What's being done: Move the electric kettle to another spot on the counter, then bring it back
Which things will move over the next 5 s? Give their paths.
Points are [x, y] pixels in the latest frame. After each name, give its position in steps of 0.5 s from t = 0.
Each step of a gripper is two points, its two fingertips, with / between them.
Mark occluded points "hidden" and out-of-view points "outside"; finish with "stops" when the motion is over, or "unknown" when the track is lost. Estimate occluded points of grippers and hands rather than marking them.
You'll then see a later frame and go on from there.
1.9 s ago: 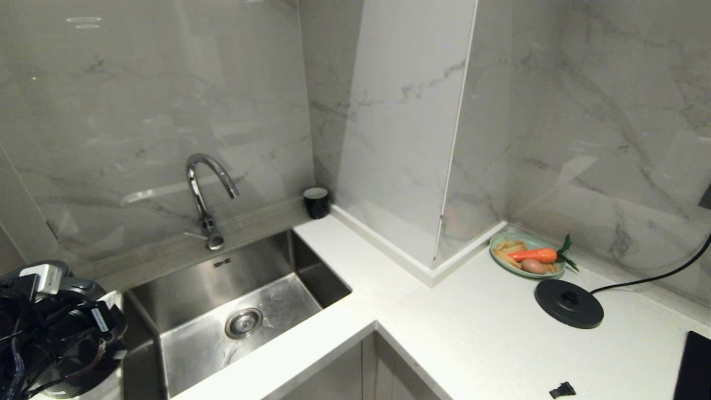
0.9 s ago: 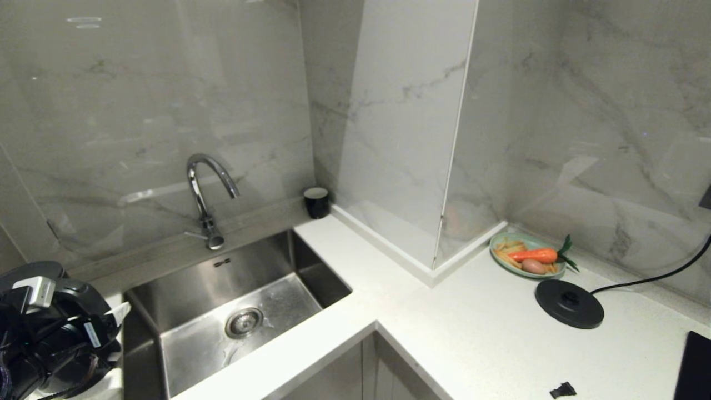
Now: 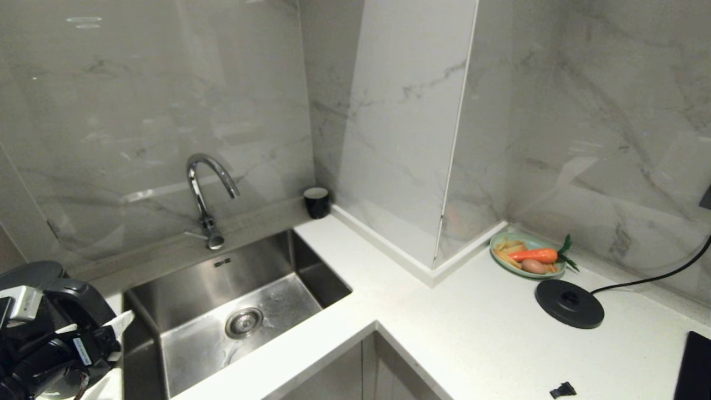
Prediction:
robot's left gripper: [74, 323]/[132, 308] [39, 292]/[107, 280] [19, 257]/[97, 254] outside/[63, 275] outside outside outside outside outside stops

